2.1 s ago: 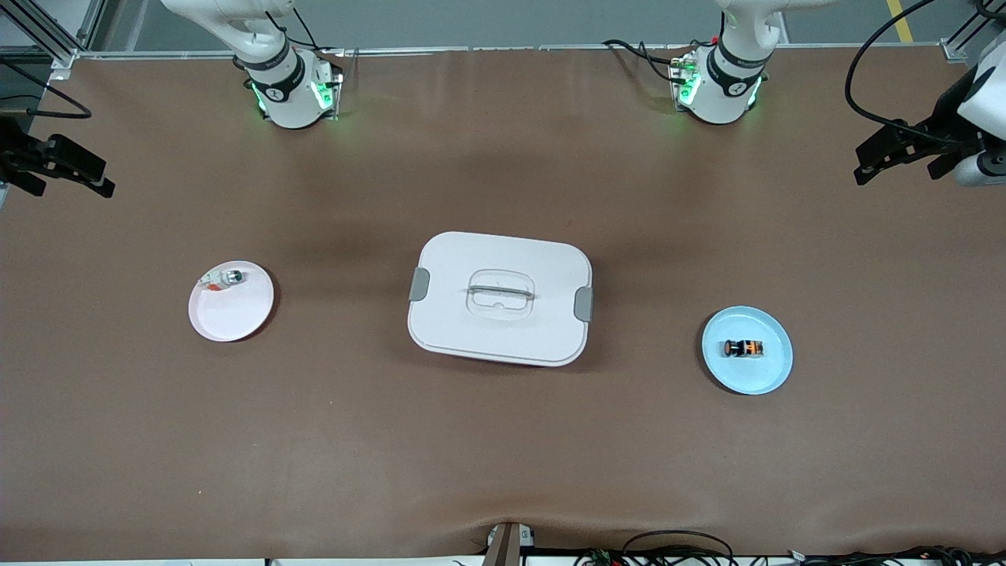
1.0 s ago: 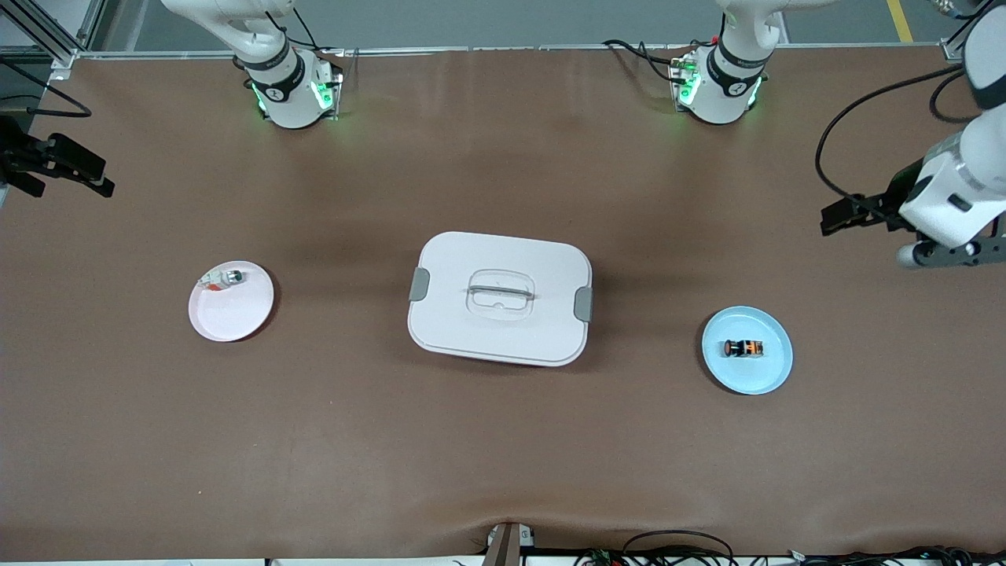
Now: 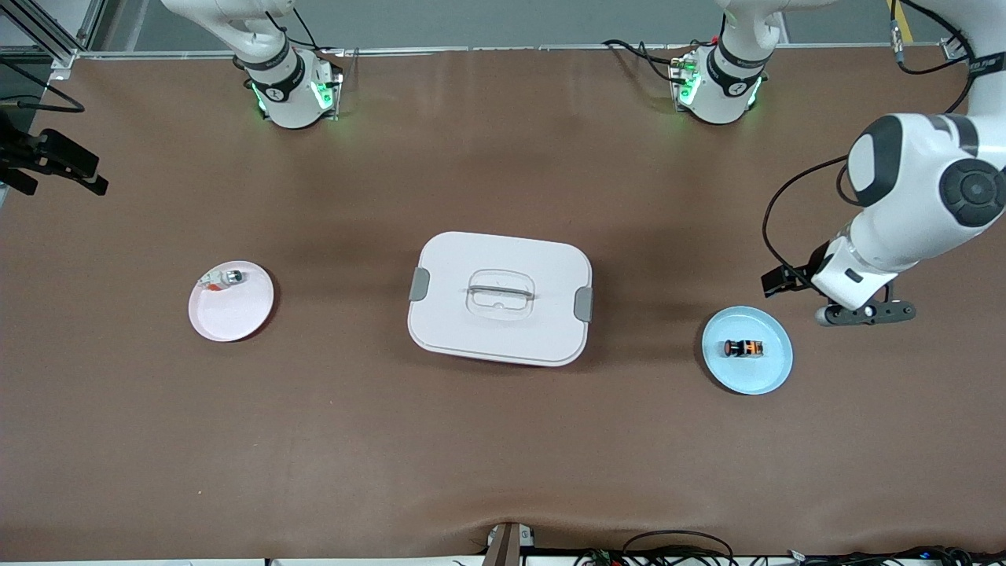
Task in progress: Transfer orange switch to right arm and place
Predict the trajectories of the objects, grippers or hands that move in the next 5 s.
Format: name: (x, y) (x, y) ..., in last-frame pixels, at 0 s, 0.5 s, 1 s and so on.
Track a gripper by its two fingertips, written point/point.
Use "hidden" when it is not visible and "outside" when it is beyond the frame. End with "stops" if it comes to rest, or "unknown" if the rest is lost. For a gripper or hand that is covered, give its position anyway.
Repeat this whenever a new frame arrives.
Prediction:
orange and black switch: (744, 347) (744, 347) (744, 347) (744, 347) (744, 347) (744, 347) (744, 347) (744, 347) (741, 346) (717, 336) (664, 333)
robot's left gripper: (768, 294)/(817, 291) (747, 314)/(793, 311) (731, 334)/(774, 332) (723, 341)/(764, 341) (722, 345)/(764, 347) (721, 349)/(762, 351) (722, 351)/(762, 353) (726, 355)/(757, 356) (733, 356)/(766, 355) (706, 346)/(740, 341) (654, 341)/(684, 325)

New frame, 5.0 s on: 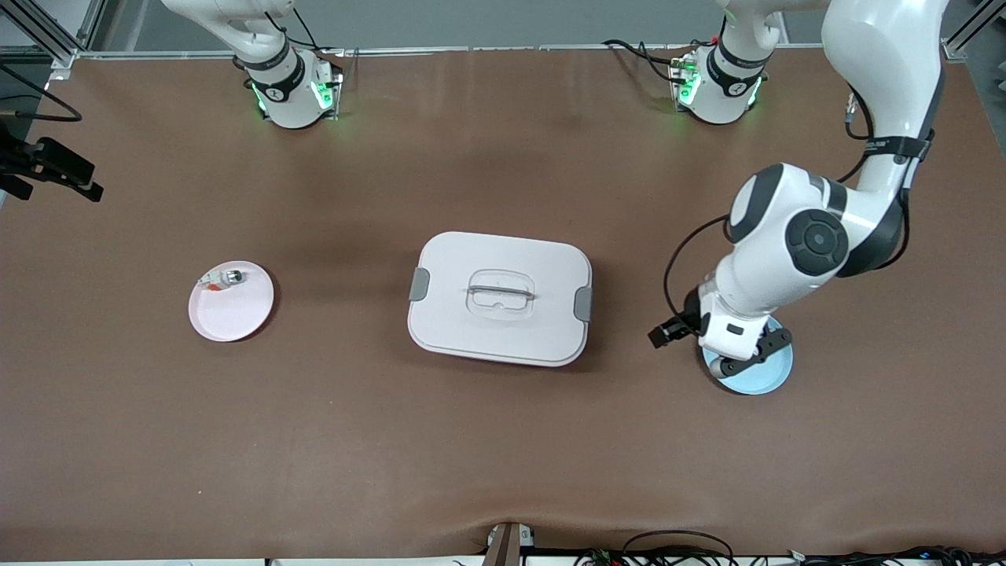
orange and black switch: (666, 333) (563, 305) (494, 270) (438, 238) (415, 230) (411, 235) stops
robot's left gripper: (656, 341)/(686, 325) (556, 314)/(579, 287) (480, 273)/(496, 241) (422, 261)/(431, 226) (405, 256)/(412, 220) (405, 268)/(410, 233) stops
robot's right gripper: (32, 194)/(97, 196) (27, 193)/(94, 195) (17, 210)/(84, 207) (22, 223)/(88, 216) (67, 257)/(123, 251) (115, 262)/(160, 253) (206, 263)/(236, 250) (270, 258)/(294, 242) (338, 263)/(366, 243) (364, 258)/(394, 236) (382, 252)/(413, 230)

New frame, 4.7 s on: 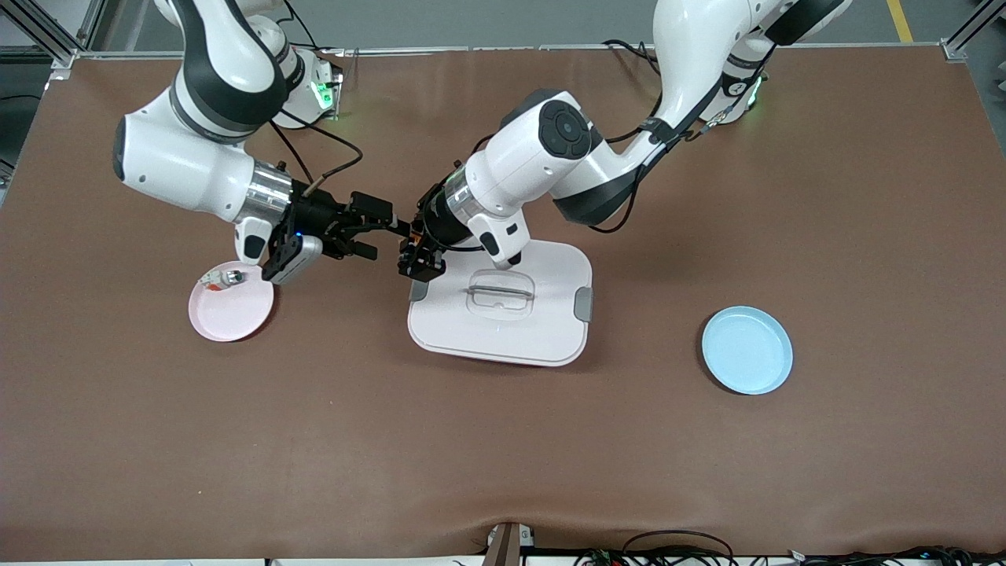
orange and black switch: (410, 239) (412, 241) (413, 241) (413, 242) (413, 242) (408, 246) (378, 267) (322, 273) (266, 279) (227, 282) (223, 284)
robot's left gripper: (403, 272)/(407, 235) (403, 272)/(407, 235) (403, 272)/(407, 235) (404, 272)/(408, 236) (404, 273)/(408, 237) (403, 279)/(408, 230) (429, 290)/(436, 240) (505, 307)/(522, 260) (650, 322)/(685, 281) (748, 335)/(785, 294) (809, 310)/(862, 281)
robot's right gripper: (379, 253)/(410, 232) (385, 251)/(416, 229) (388, 251)/(419, 230) (403, 247)/(424, 233) (411, 243)/(424, 235) (407, 245)/(422, 235) (371, 259)/(387, 246) (293, 276)/(307, 261) (239, 284)/(253, 266) (205, 285)/(216, 267) (204, 292)/(212, 274)

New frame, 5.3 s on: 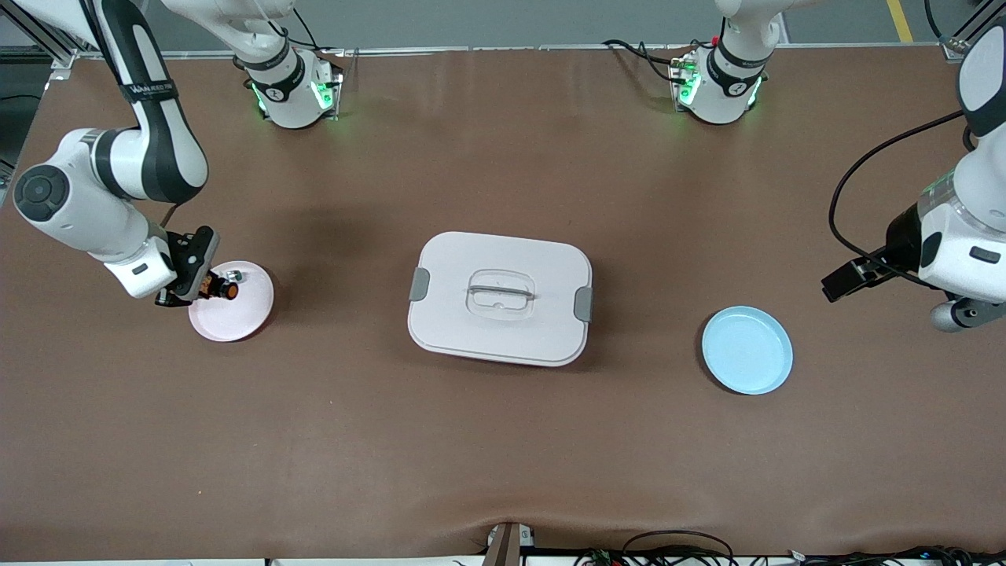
orange and black switch: (220, 288) (215, 297) (223, 300) (230, 304) (236, 307) stops
robot's left gripper: (830, 296)/(889, 272) (825, 282)/(889, 263) (846, 251)/(913, 239) (855, 221)/(923, 214) (858, 207)/(927, 202) (853, 206)/(922, 202) (845, 206)/(914, 202) (844, 200)/(913, 196) stops
robot's right gripper: (202, 296)/(210, 278) (196, 306)/(202, 289) (206, 310)/(211, 294) (213, 313)/(218, 297) (221, 315)/(225, 299) (220, 319)/(226, 294) (214, 322)/(226, 284) (194, 300)/(217, 263) (165, 279)/(199, 245) (137, 241)/(182, 215) (124, 220)/(176, 207)

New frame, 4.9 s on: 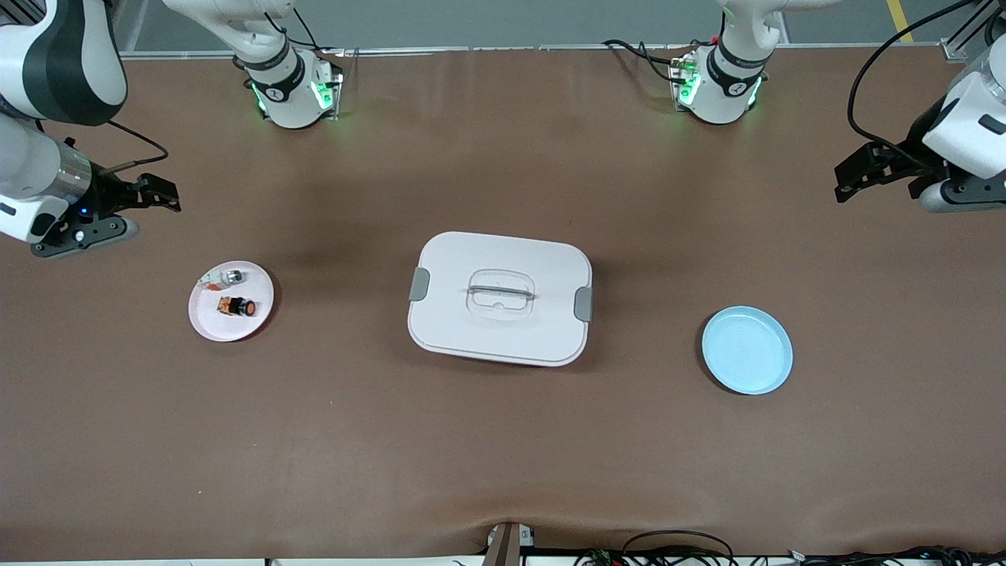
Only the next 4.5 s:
robot's left gripper: (840, 197)/(907, 194) (839, 197)/(907, 193) (839, 197)/(907, 193) (855, 186)/(925, 185) (859, 183)/(928, 182) (849, 182)/(918, 182) (842, 182)/(912, 182) stops
robot's right gripper: (124, 222)/(175, 207) (107, 214)/(163, 205) (60, 219)/(124, 211) (43, 212)/(108, 205) (46, 205)/(110, 203) (54, 200)/(114, 199) (54, 192)/(113, 192) stops

